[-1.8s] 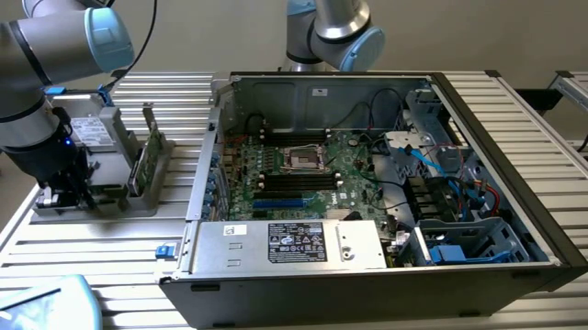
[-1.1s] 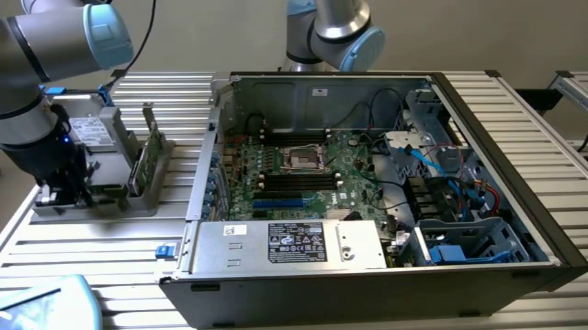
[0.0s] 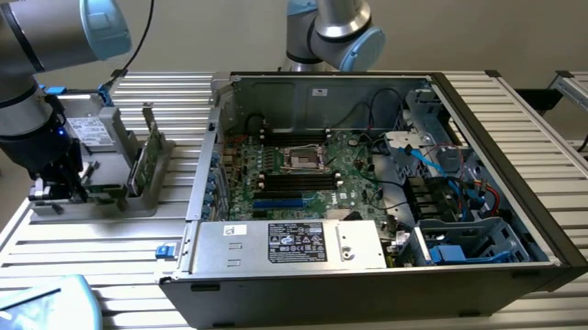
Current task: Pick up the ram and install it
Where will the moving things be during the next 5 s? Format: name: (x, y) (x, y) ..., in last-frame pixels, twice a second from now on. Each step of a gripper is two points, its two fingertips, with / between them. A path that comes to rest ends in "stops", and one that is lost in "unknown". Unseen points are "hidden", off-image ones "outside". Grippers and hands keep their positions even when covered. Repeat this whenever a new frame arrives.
green RAM stick: (70, 199) (67, 196) (64, 191) (61, 185) (62, 181) (64, 176) (66, 170) (69, 164) (74, 154) (80, 144) (86, 134)
gripper: (78, 197)/(77, 199) (74, 194)/(74, 195) (70, 189)/(70, 191) (69, 184)/(68, 185) (72, 179)/(71, 181) (74, 175)/(73, 177) (76, 170)/(75, 171) (79, 163)/(79, 165) (84, 154)/(83, 156) (90, 144)/(90, 145) (98, 134)/(97, 136)

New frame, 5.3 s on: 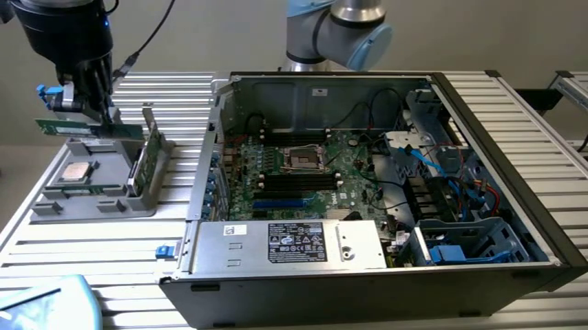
green RAM stick: (90, 129) (101, 122) (115, 117) (130, 113) (144, 109) (157, 104) (173, 101) (193, 98) (211, 97) (229, 99) (247, 102)
gripper: (103, 129)/(102, 131) (113, 121)/(112, 123) (126, 116)/(126, 118) (141, 112)/(141, 114) (156, 108)/(156, 109) (171, 103)/(171, 105) (187, 99)/(187, 101) (204, 97)/(204, 99) (221, 97)/(221, 99) (239, 97)/(239, 99) (257, 101)/(257, 103)

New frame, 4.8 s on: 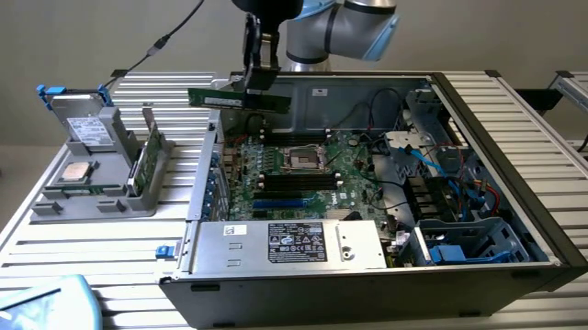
green RAM stick: (240, 101) (257, 104) (273, 108) (283, 110) (286, 112) (289, 112) (293, 112) (297, 114) (302, 115) (305, 119) (307, 122)
gripper: (249, 100)/(250, 102) (267, 103)/(267, 105) (283, 107)/(284, 109) (293, 111)/(293, 113) (295, 111)/(295, 113) (298, 111)/(298, 113) (301, 111)/(302, 113) (305, 112)/(305, 113) (311, 114)/(311, 115) (315, 117)/(315, 118) (316, 120)/(317, 121)

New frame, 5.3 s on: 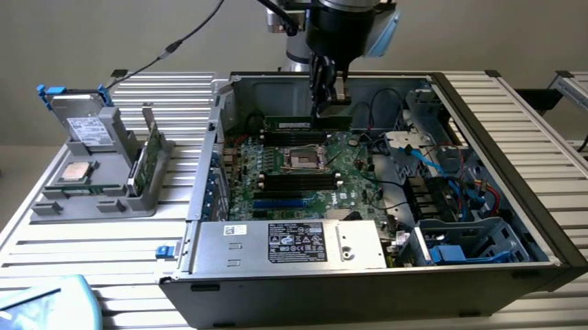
green RAM stick: (308, 124) (311, 125) (312, 126) (312, 126) (312, 126) (312, 126) (311, 128) (309, 132) (308, 135) (306, 138) (305, 142)
gripper: (317, 122)/(317, 123) (319, 124)/(320, 126) (322, 127)/(322, 128) (321, 127)/(321, 129) (321, 126)/(321, 128) (321, 126)/(321, 128) (321, 126)/(321, 128) (320, 128)/(321, 130) (317, 133)/(318, 134) (314, 137)/(315, 139) (313, 141)/(313, 143)

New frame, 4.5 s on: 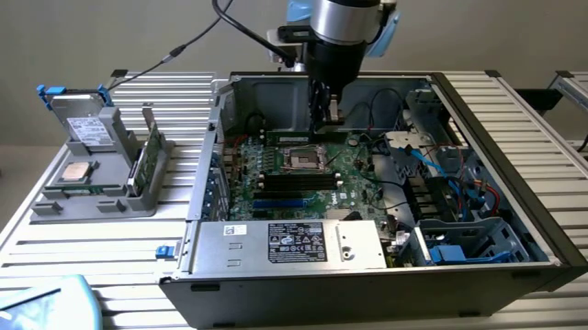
green RAM stick: (306, 138) (305, 142) (305, 145) (304, 149) (303, 152) (303, 156) (303, 160) (302, 164) (302, 167) stops
gripper: (314, 137)/(315, 139) (313, 141)/(313, 143) (312, 145)/(313, 147) (312, 149)/(312, 150) (311, 153)/(312, 154) (311, 156)/(311, 158) (310, 160)/(310, 162) (309, 164)/(310, 165) (309, 167)/(309, 168) stops

